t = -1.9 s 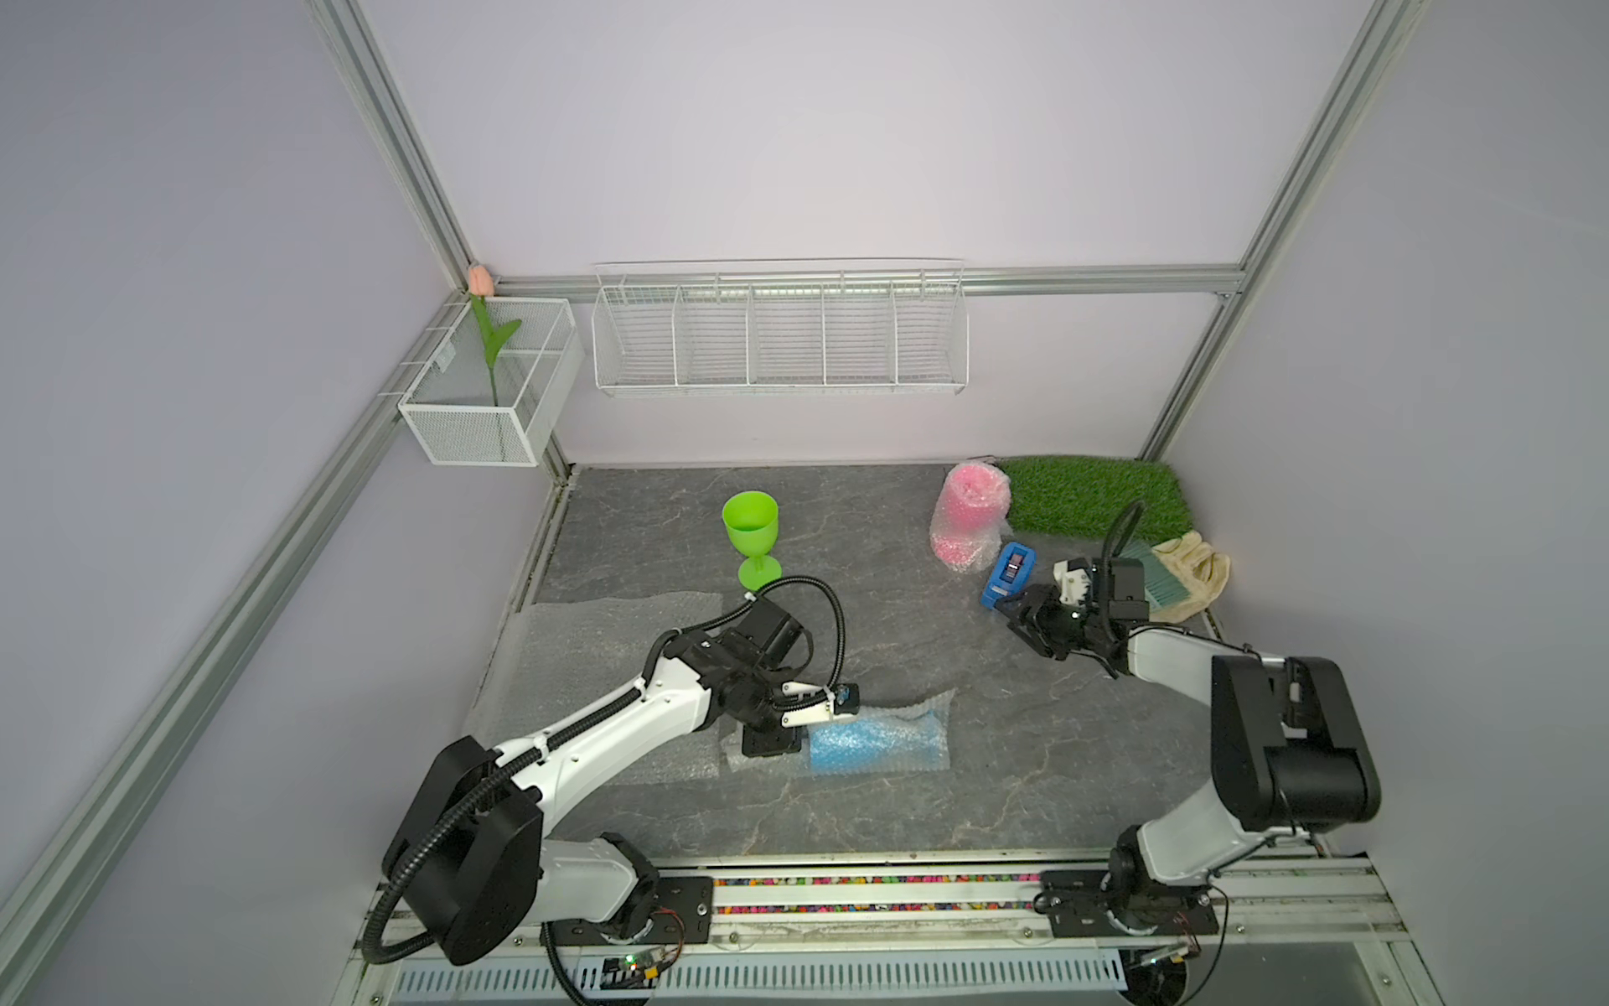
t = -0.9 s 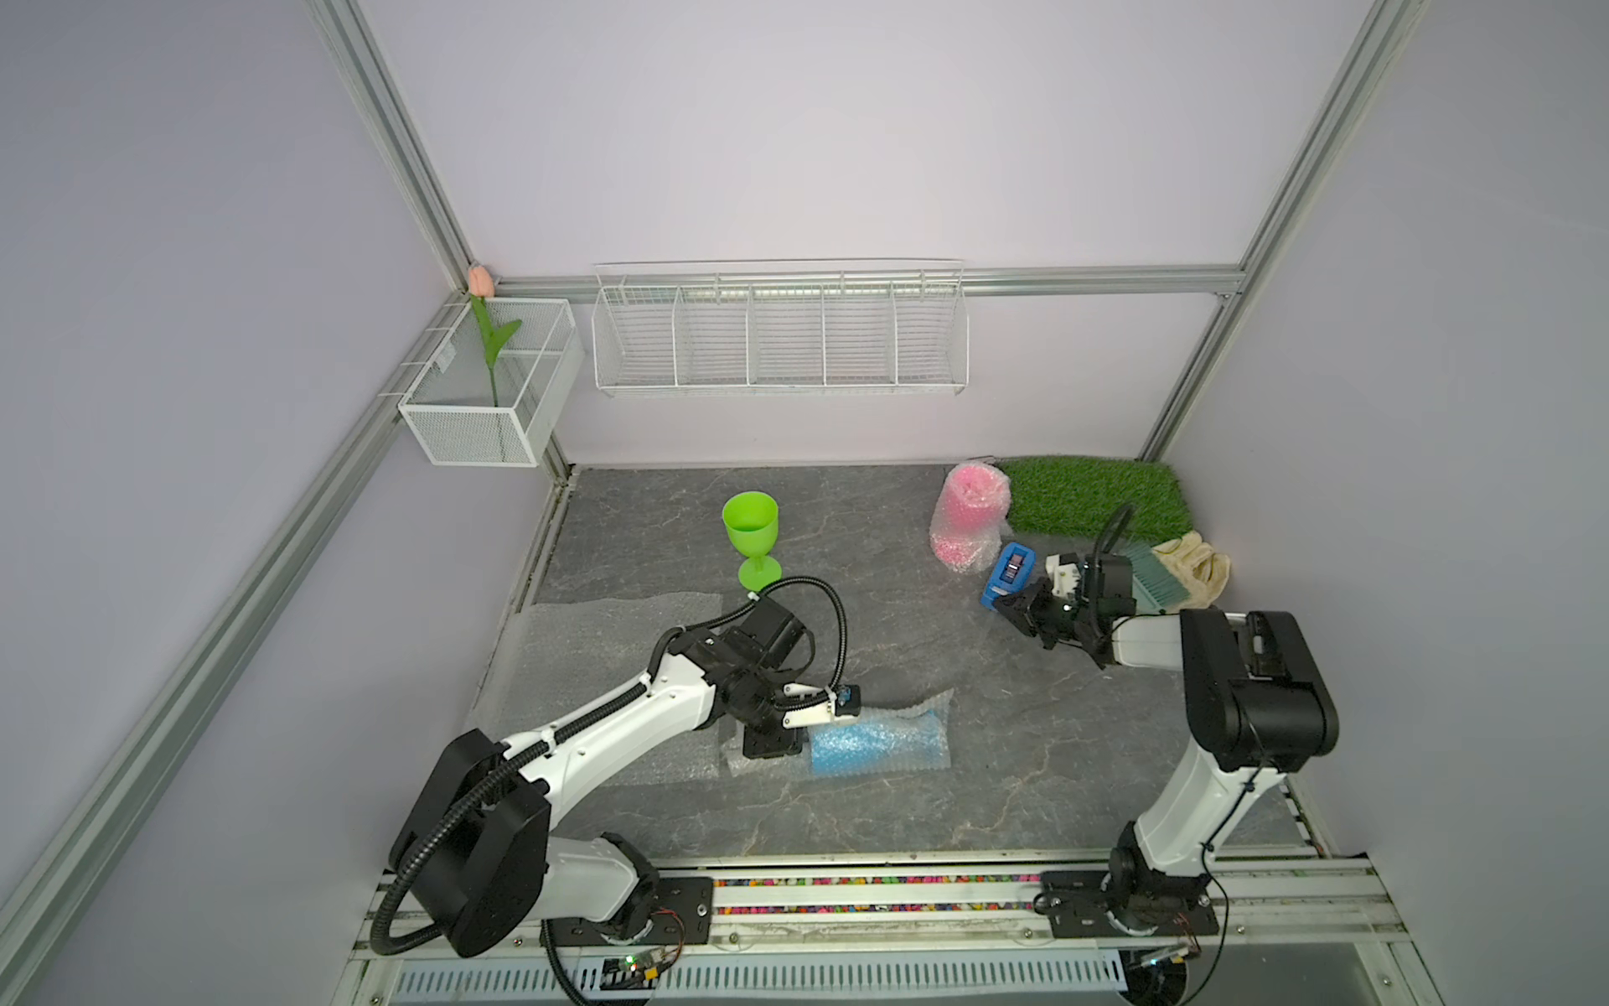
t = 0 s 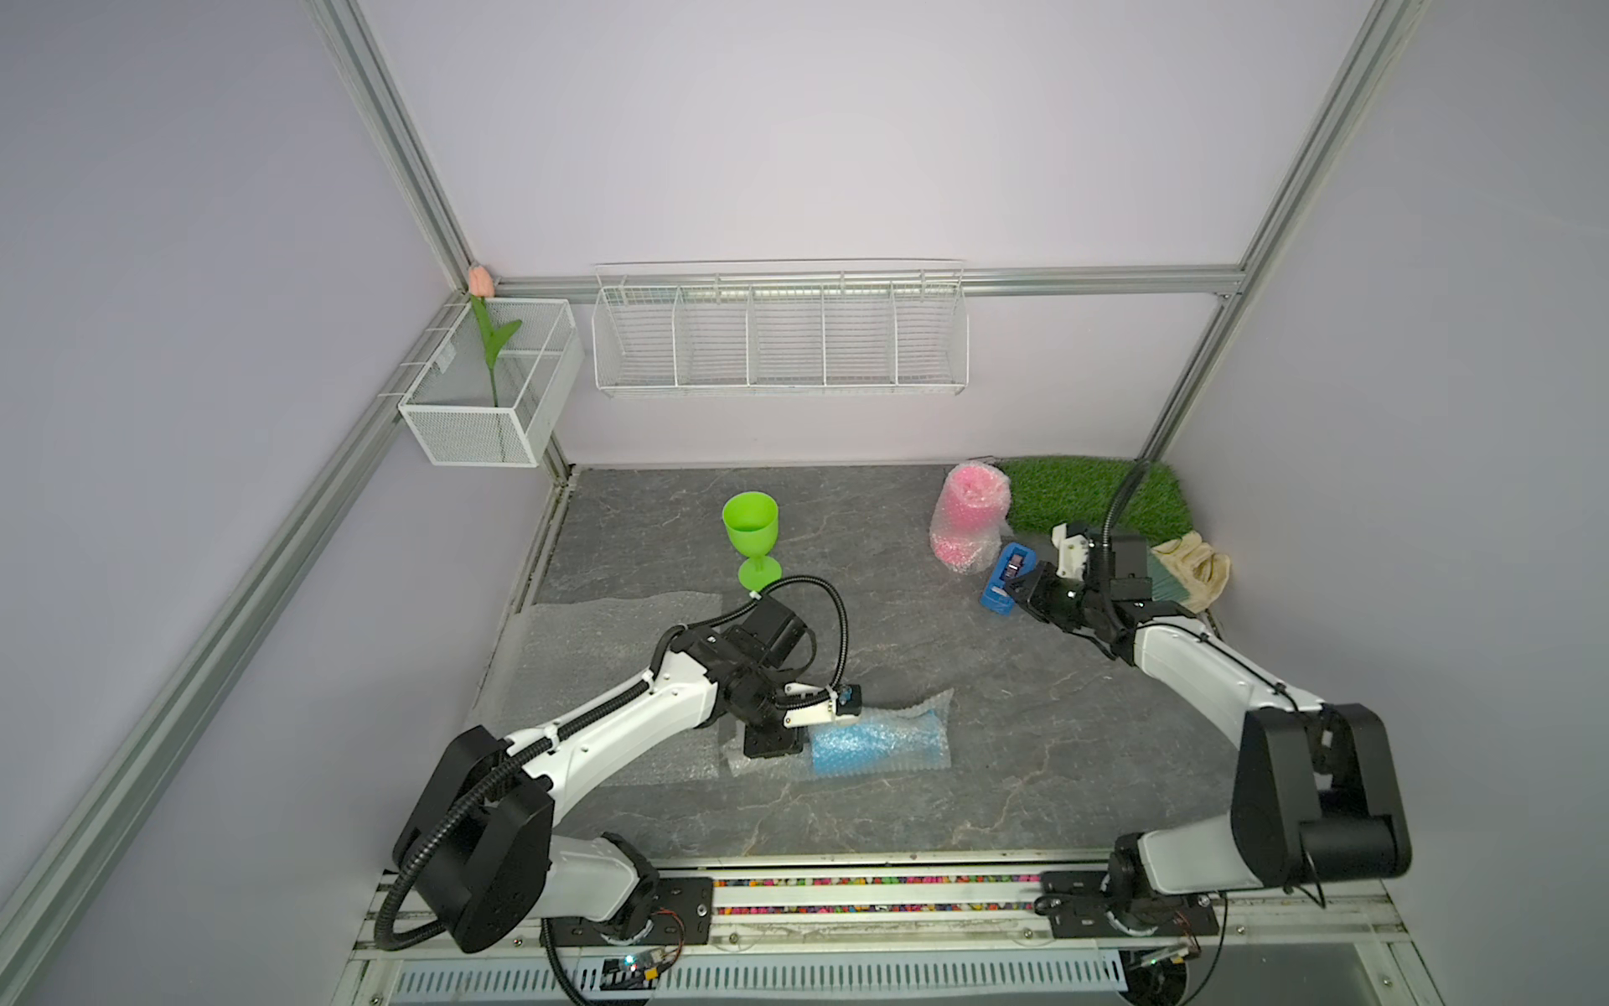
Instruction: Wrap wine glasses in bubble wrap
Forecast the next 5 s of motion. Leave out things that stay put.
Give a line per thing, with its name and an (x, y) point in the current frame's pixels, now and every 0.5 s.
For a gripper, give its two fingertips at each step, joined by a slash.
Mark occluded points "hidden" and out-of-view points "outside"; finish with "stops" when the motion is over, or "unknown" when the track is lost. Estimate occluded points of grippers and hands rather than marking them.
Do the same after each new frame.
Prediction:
robot's right gripper: (1004, 585)/(1005, 586) (972, 593)/(974, 593) (934, 679)/(935, 679) (885, 700)/(887, 699) (866, 694)/(868, 692) (894, 737)/(895, 733) (879, 732)/(880, 730) (895, 757)/(894, 755) (881, 738)/(881, 736) (895, 754)/(895, 751) (890, 754)/(890, 751)

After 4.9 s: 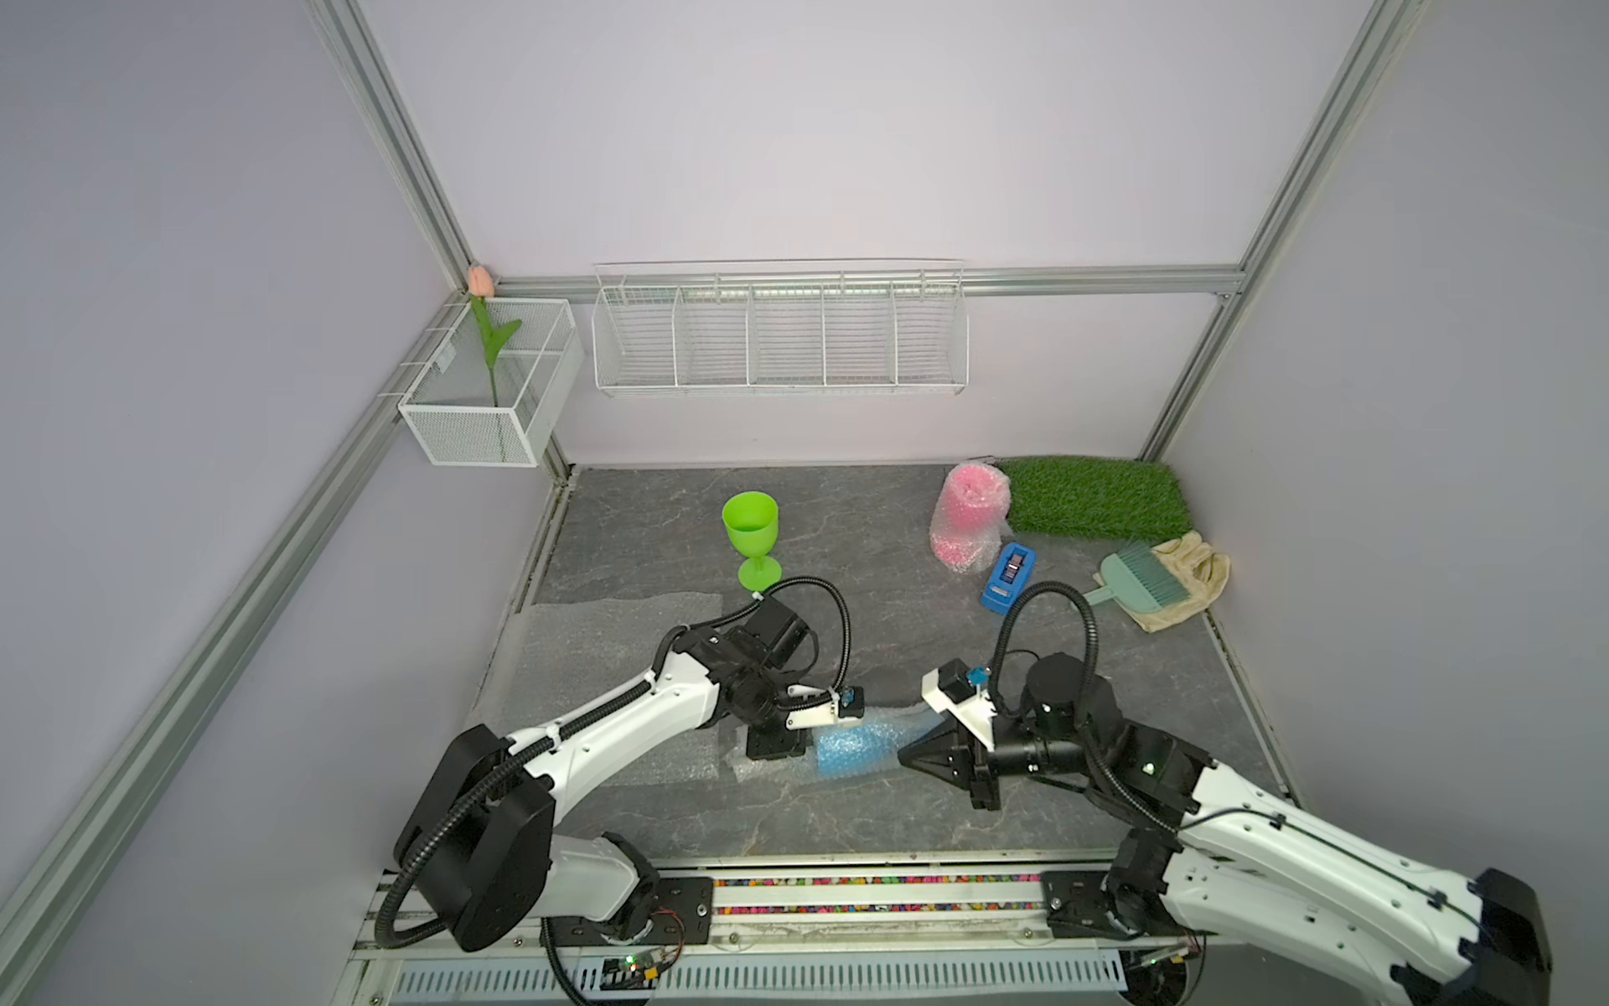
robot's right gripper: (899, 759)/(899, 756) (869, 687)/(870, 686) (862, 677)/(862, 676) (881, 697)/(882, 695) (888, 746)/(887, 744) (881, 712)/(881, 710) (869, 674)/(870, 672) (887, 702)/(888, 700) (928, 700)/(958, 681) (906, 752)/(916, 705) (906, 767)/(908, 737)

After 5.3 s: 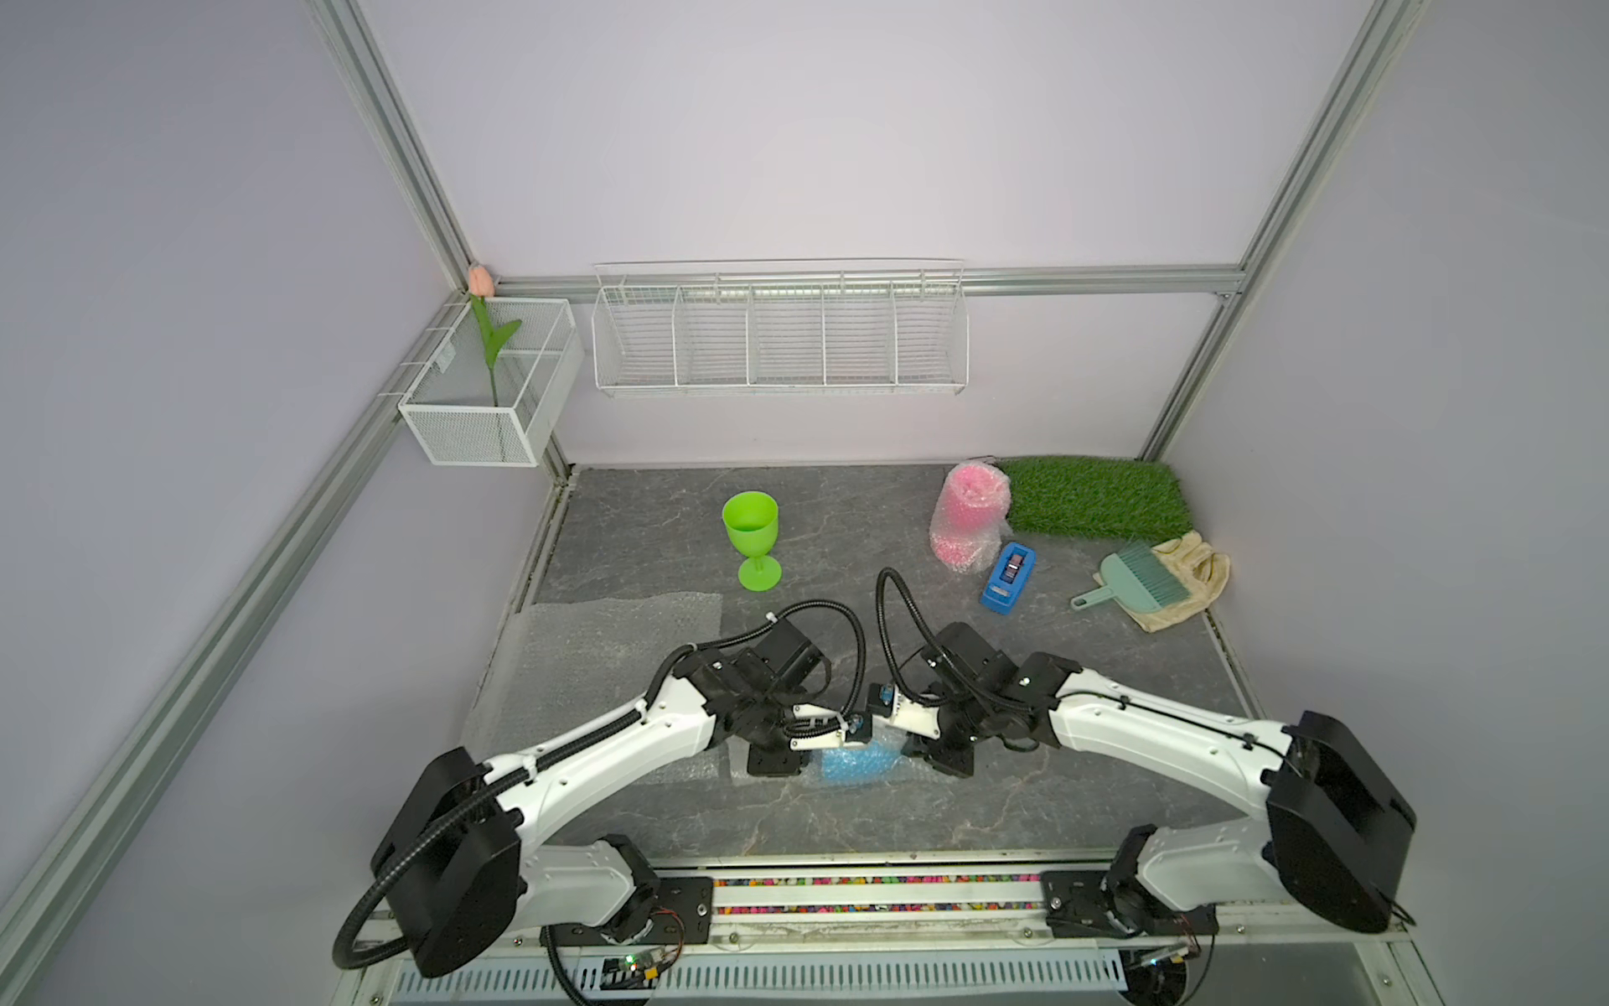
blue wine glass in bubble wrap: (852, 752) (846, 702) (839, 687) (836, 730) (843, 743) (846, 738) stops
robot's left gripper: (808, 742)/(807, 760) (766, 665)/(782, 731) (729, 650)/(759, 738) (734, 661)/(759, 756) (754, 736)/(755, 739) (776, 725)/(776, 728) (815, 706)/(815, 709) (843, 716)/(843, 718) (863, 735)/(864, 737) (845, 697)/(849, 720) (855, 689)/(860, 719)
robot's right gripper: (905, 754)/(906, 749) (920, 701)/(921, 699) (921, 709)/(921, 707) (921, 745)/(921, 742) (914, 747)/(914, 744) (868, 753)/(868, 750) (850, 746)/(850, 742) stops

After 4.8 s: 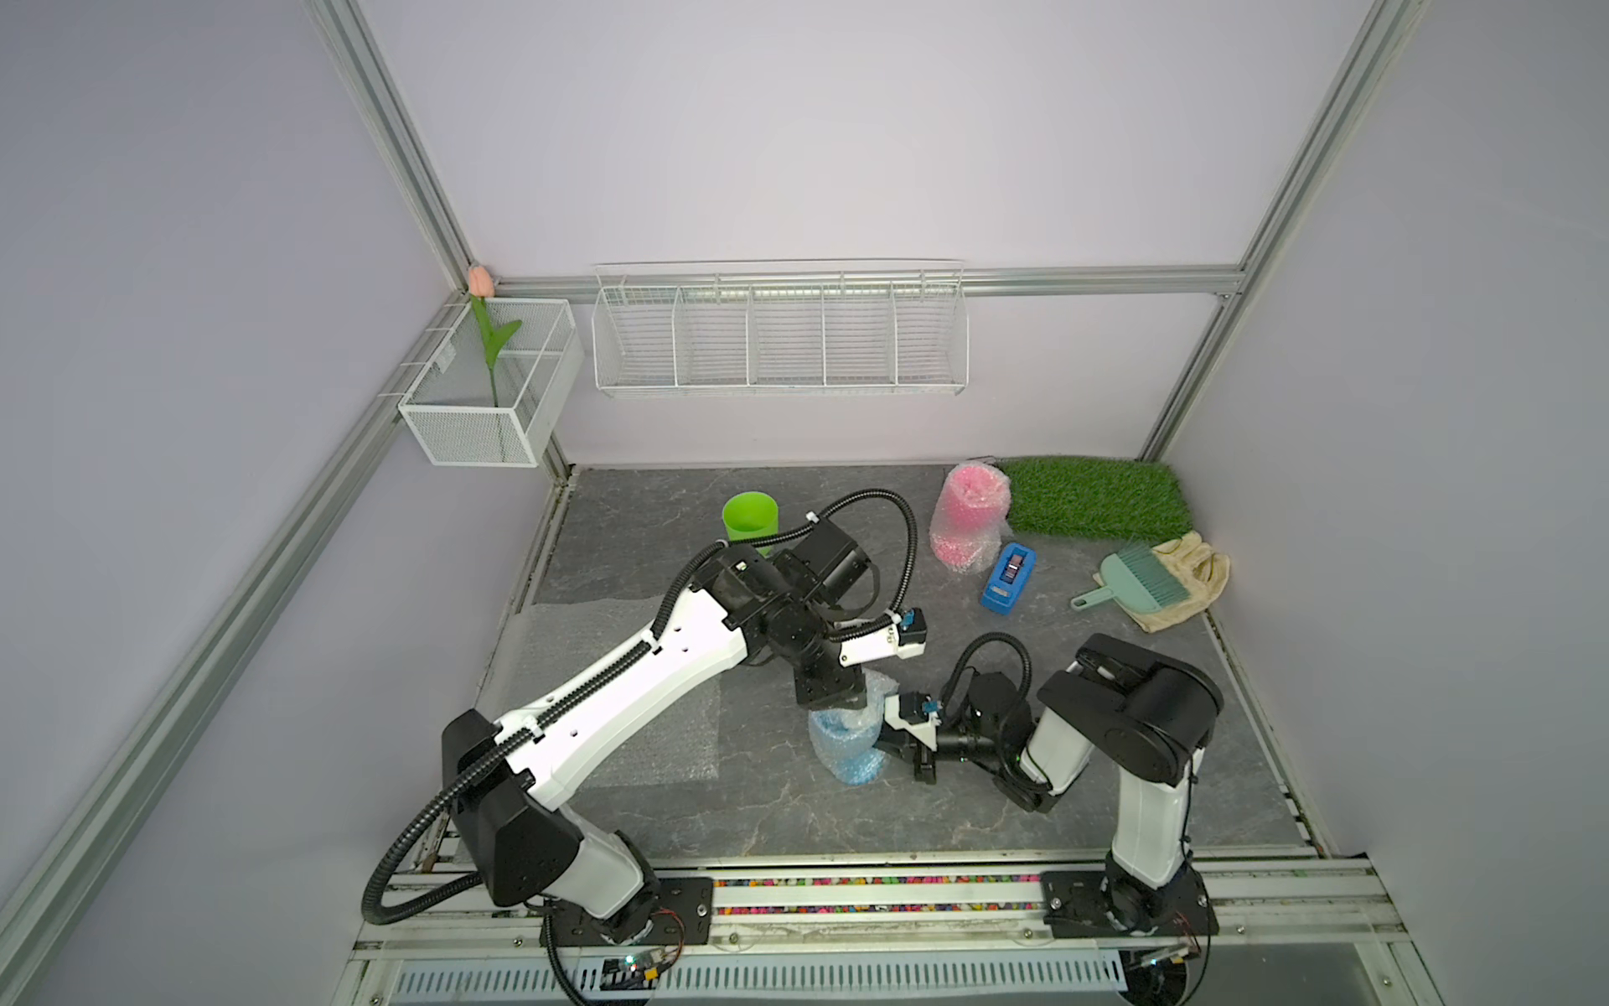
blue wine glass in bubble wrap: (850, 727) (850, 727) (847, 727) (850, 724) (852, 724) (850, 717) (857, 633) (863, 550) (869, 533) stops
robot's left gripper: (856, 674)/(862, 706) (849, 719)/(850, 721) (854, 727)/(854, 728) (843, 668)/(857, 694) (798, 670)/(827, 678) (816, 687)/(818, 687) (809, 561)/(811, 561) (838, 506)/(840, 507) (844, 496)/(870, 506) (831, 436)/(867, 451) (760, 556)/(795, 564)
robot's right gripper: (859, 739)/(859, 736) (860, 739)/(860, 736) (859, 739)/(859, 736) (859, 737)/(859, 734) (859, 738)/(859, 735) (865, 739)/(867, 717) (891, 711)/(899, 682) (919, 698)/(935, 670) (930, 706)/(948, 678) (929, 685)/(955, 658) (930, 646)/(961, 631)

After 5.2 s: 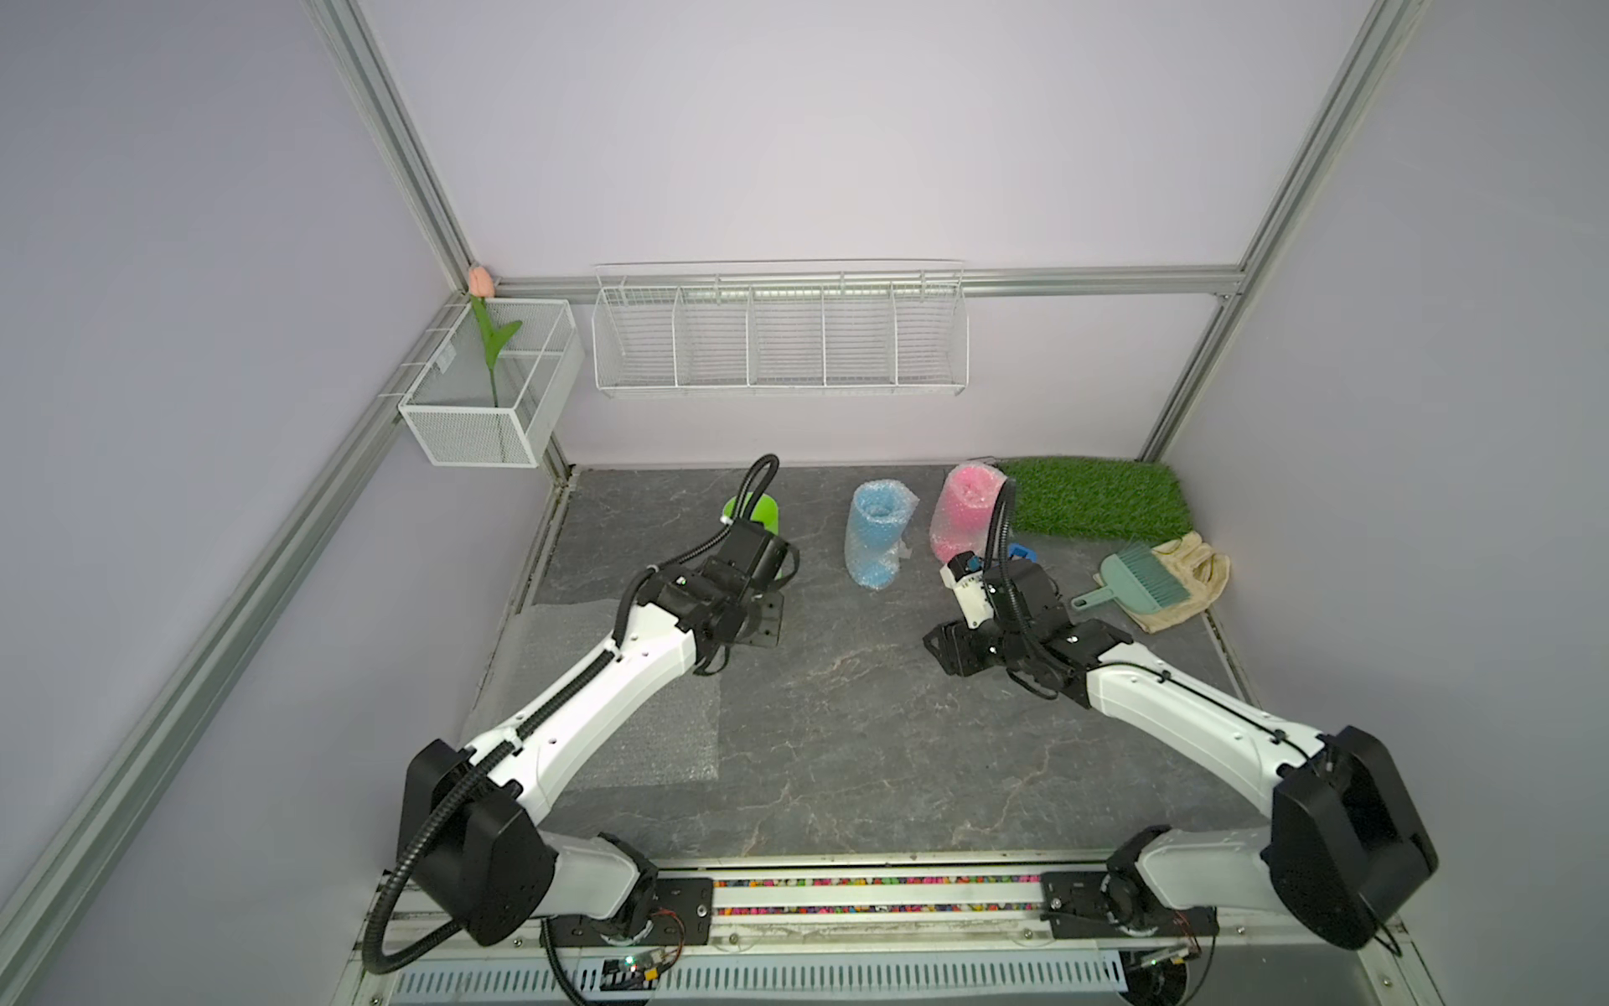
clear bubble wrap sheet: (603, 692) (603, 692) (612, 692) (682, 716) (812, 720) (861, 717) (882, 714) stops
robot's left gripper: (731, 613)/(768, 618) (697, 684)/(731, 681) (710, 698)/(723, 695) (781, 713)/(782, 712) (938, 715)/(940, 715) (986, 710)/(1000, 710) (937, 643)/(968, 645) (768, 583)/(830, 579) (717, 541)/(780, 533) (724, 527)/(783, 521) (732, 526)/(778, 521)
robot's right gripper: (925, 641)/(956, 630) (921, 649)/(950, 640) (922, 654)/(948, 646) (931, 647)/(957, 641) (970, 619)/(998, 618) (978, 607)/(1036, 603) (970, 600)/(1022, 596) (943, 624)/(994, 617) stops

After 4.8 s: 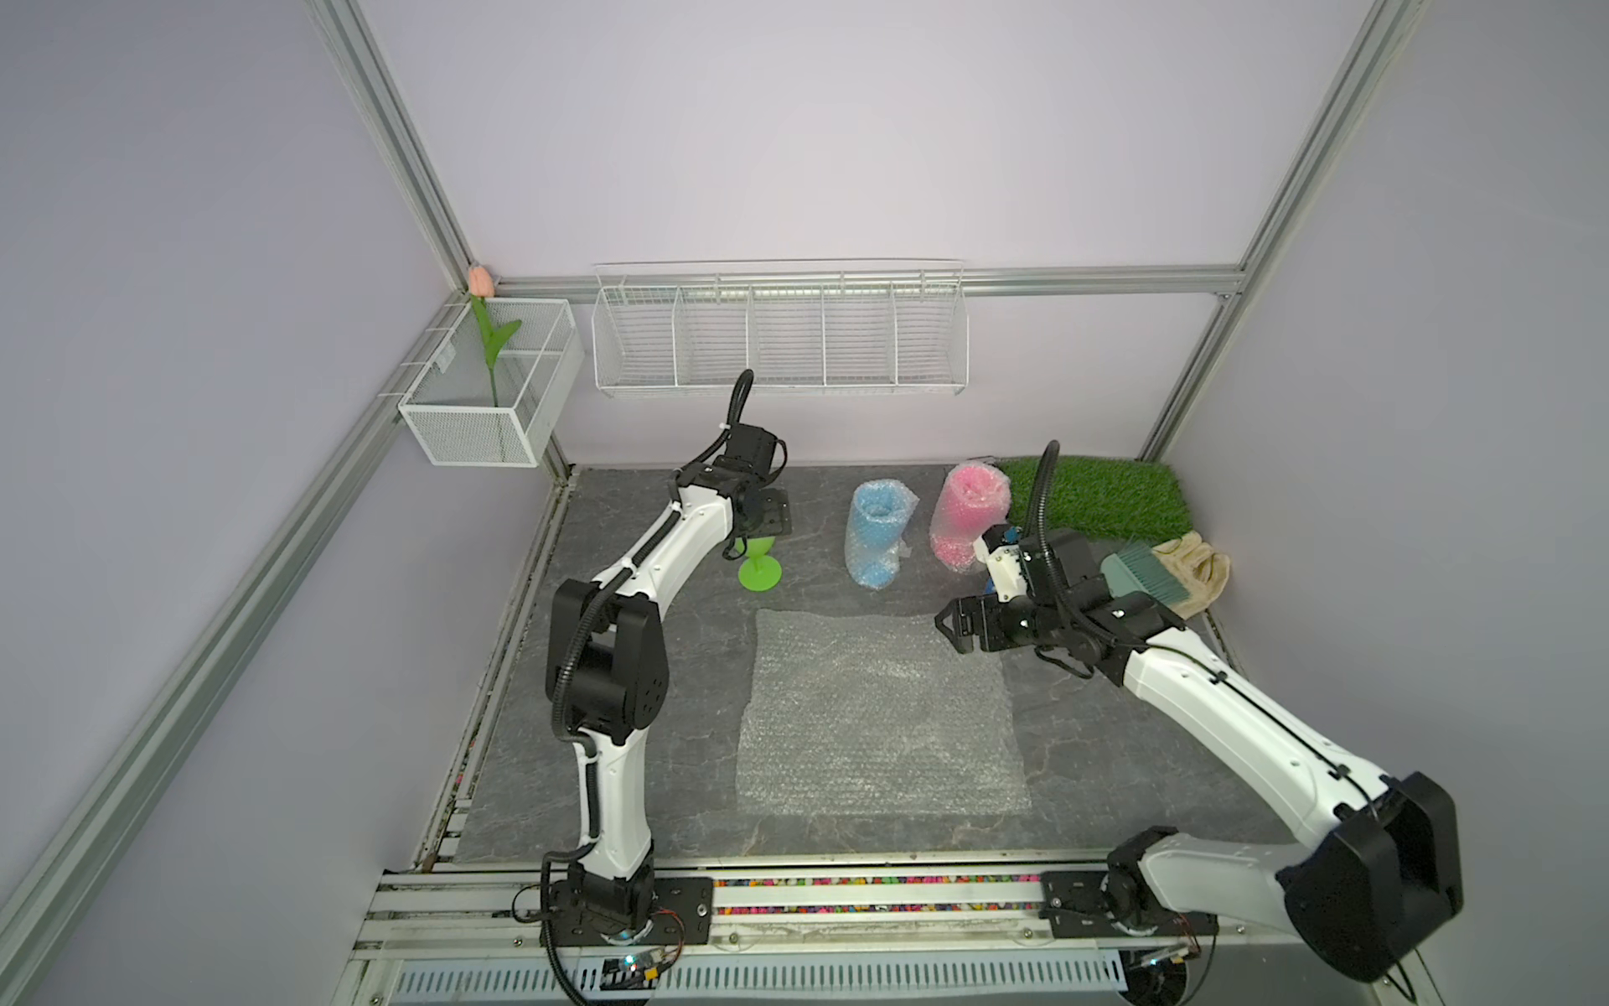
green wine glass: (754, 536) (761, 556) (782, 609) (790, 698) (792, 721) (795, 696) (797, 691) (797, 690) (798, 688) (799, 687) (816, 692)
robot's left gripper: (728, 526)/(779, 520) (733, 533)/(779, 529) (752, 576)/(805, 580) (759, 696)/(811, 702) (770, 680)/(825, 686) (776, 664)/(831, 670) (775, 645)/(836, 650) (716, 675)/(757, 667) (738, 709)/(757, 703) (766, 697)/(767, 697) (804, 672)/(805, 672)
robot's right gripper: (937, 621)/(989, 613) (943, 622)/(996, 613) (944, 623)/(996, 612) (937, 624)/(987, 612) (938, 623)/(989, 611) (943, 627)/(995, 614) (939, 631)/(992, 617) (903, 649)/(943, 644) (845, 683)/(878, 682) (841, 687)/(861, 687) (850, 687)/(864, 687)

